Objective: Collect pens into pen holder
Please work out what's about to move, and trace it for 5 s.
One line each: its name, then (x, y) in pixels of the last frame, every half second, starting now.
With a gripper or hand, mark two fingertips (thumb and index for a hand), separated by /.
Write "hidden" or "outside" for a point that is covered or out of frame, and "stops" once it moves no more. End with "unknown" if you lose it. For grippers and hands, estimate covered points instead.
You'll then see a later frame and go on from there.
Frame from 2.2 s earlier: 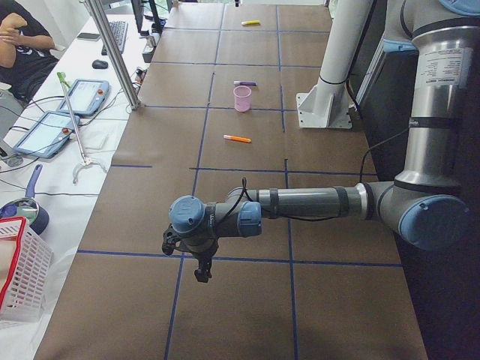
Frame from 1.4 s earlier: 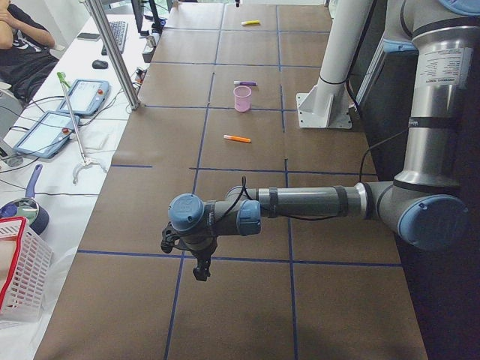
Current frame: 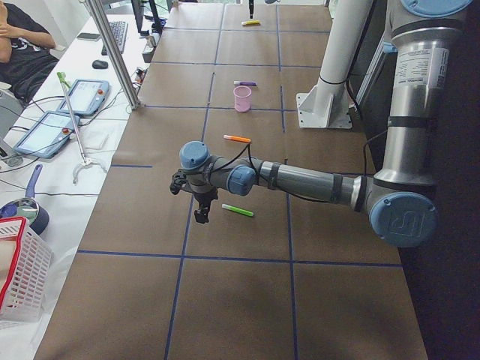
human hand on the left: (1, 20)/(5, 22) (4, 17)/(10, 15) (6, 14)/(14, 10) stops
robot's left gripper: (206, 221)/(215, 200) (216, 204)/(227, 186) (225, 212)/(234, 195) (226, 219)/(235, 202) (226, 218)/(235, 202) (226, 218)/(235, 201) (225, 217)/(235, 201) (225, 217)/(235, 200) (226, 215)/(234, 201) (227, 213)/(233, 203) (229, 210)/(231, 206)

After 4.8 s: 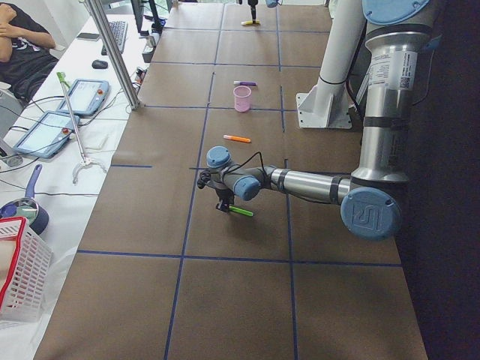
green marker pen: (238, 210) (230, 191) (222, 172) (214, 153) (207, 107) (219, 88) (234, 77) (236, 84) (239, 91) (241, 96) (241, 96)
human hand on the left: (7, 14)/(15, 11) (10, 16)/(19, 15) (13, 18)/(22, 20) (17, 19)/(26, 25) (28, 28)/(36, 34) (36, 34)/(43, 42) (41, 39)/(49, 47) (43, 37)/(51, 45) (44, 36)/(52, 44) (41, 34)/(49, 41) (29, 30)/(37, 36)
human hand on the right: (4, 23)/(0, 27) (5, 24)/(0, 28) (7, 26)/(0, 29) (9, 27)/(0, 31) (17, 39)/(6, 42) (26, 46)/(16, 50) (35, 52)/(25, 57) (37, 55)/(29, 61) (39, 57)/(33, 65) (36, 56)/(31, 64) (23, 48)/(18, 54)
robot's left gripper: (228, 212)/(232, 204) (229, 209)/(231, 206) (227, 197)/(228, 194) (207, 155)/(209, 152) (198, 104)/(199, 101) (208, 79)/(209, 76) (228, 73)/(229, 70) (232, 76)/(233, 73) (228, 81)/(229, 79) (228, 87)/(230, 84) (228, 87)/(233, 79)

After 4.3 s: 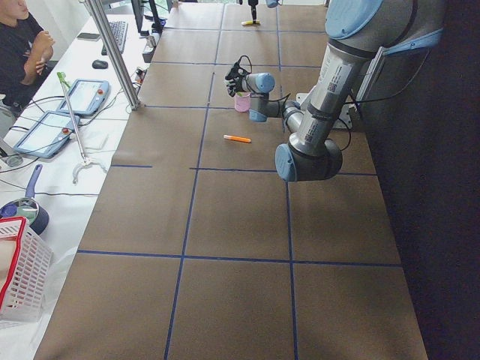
yellow marker pen: (251, 22) (251, 22) (251, 22) (251, 22) (251, 22) (250, 22) (245, 20) (241, 17) (236, 15) (225, 18) (214, 21)
human hand on the left: (45, 35)/(53, 43) (33, 31)/(41, 38) (21, 27)/(29, 32) (10, 24)/(18, 29) (6, 25)/(13, 29) (2, 25)/(8, 29) (3, 21)/(9, 25) (4, 17)/(10, 20) stops
human hand on the right: (41, 59)/(36, 68) (28, 51)/(23, 57) (15, 42)/(10, 47) (5, 35)/(0, 38) outside outside outside outside outside outside outside
robot's left gripper: (228, 86)/(229, 84) (228, 86)/(231, 82) (227, 89)/(236, 75) (217, 94)/(225, 79) (208, 109)/(214, 94) (206, 114)/(212, 98) (204, 113)/(210, 97) (205, 121)/(210, 105) (213, 134)/(218, 118) (225, 137)/(231, 124) (229, 142)/(237, 130)
robot's right gripper: (255, 25)/(254, 19) (255, 25)/(254, 19) (255, 25)/(254, 19) (255, 25)/(254, 19) (255, 26)/(254, 21) (255, 26)/(254, 22) (255, 25)/(255, 23) (252, 24)/(251, 23) (240, 19)/(239, 17) (226, 16)/(225, 15) (217, 25)/(216, 24)

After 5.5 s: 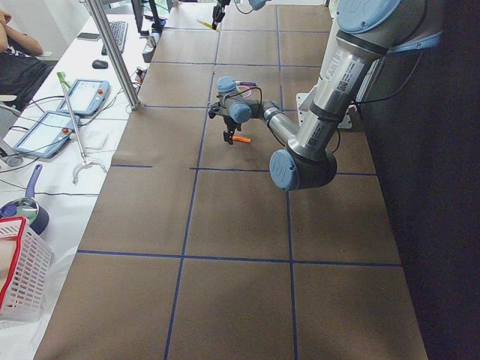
yellow marker pen: (207, 25) (216, 39) (225, 54) (232, 70) hidden hidden hidden hidden hidden hidden hidden
robot's right gripper: (214, 31)/(213, 31) (218, 43)/(218, 42) (230, 61)/(229, 60) (239, 78)/(239, 76) (240, 85)/(239, 84) (239, 90)/(238, 88) (240, 93)/(239, 91) (241, 94)/(238, 87) (238, 84)/(234, 76) (232, 69)/(231, 60) (234, 65)/(232, 56)

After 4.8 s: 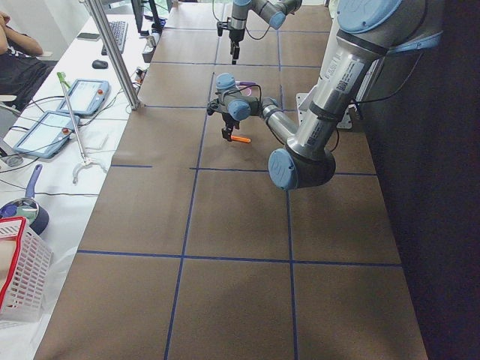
orange marker pen: (237, 138) (237, 138) (237, 138) (236, 137) (230, 131) (225, 126) (219, 112) (215, 95) (215, 84) (216, 77) (220, 76)
human hand on the left: (4, 15)/(9, 18) (4, 15)/(10, 18) (20, 20)/(27, 21) (61, 35)/(68, 30) (46, 35)/(54, 32) (31, 35)/(40, 35) (22, 33)/(32, 35) stops
robot's left gripper: (230, 141)/(237, 130) (231, 142)/(237, 133) (232, 142)/(236, 136) (232, 143)/(236, 137) (233, 141)/(234, 139) (225, 135)/(226, 132) (216, 115)/(217, 112) (211, 92)/(212, 90) (210, 81)/(211, 78) (213, 79)/(214, 76) (217, 76)/(218, 73)
robot's right gripper: (234, 66)/(232, 57) (233, 64)/(232, 55) (231, 61)/(230, 52) (230, 60)/(229, 51) (230, 59)/(229, 51) (230, 60)/(230, 52) (234, 70)/(233, 61) (238, 79)/(237, 69) (237, 84)/(238, 75) stops

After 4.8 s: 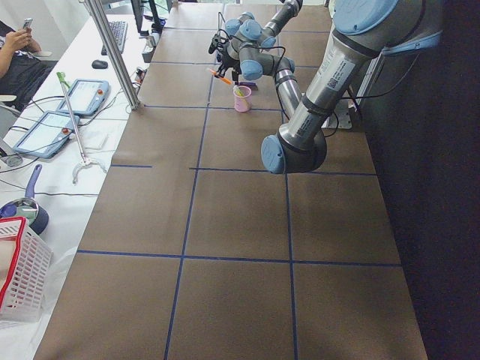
orange marker pen: (219, 76) (224, 76) (228, 78) (233, 85) (238, 92) (242, 98) (242, 98) (243, 99) (243, 99) hidden hidden
robot's left gripper: (216, 77)/(217, 75) (218, 74)/(219, 71) (226, 78)/(227, 75) (233, 87)/(234, 85) (236, 90)/(237, 88) (236, 90)/(240, 81) (232, 90)/(238, 75) (225, 92)/(230, 77) (217, 106)/(222, 92) (204, 121)/(211, 105) (192, 141)/(200, 123)

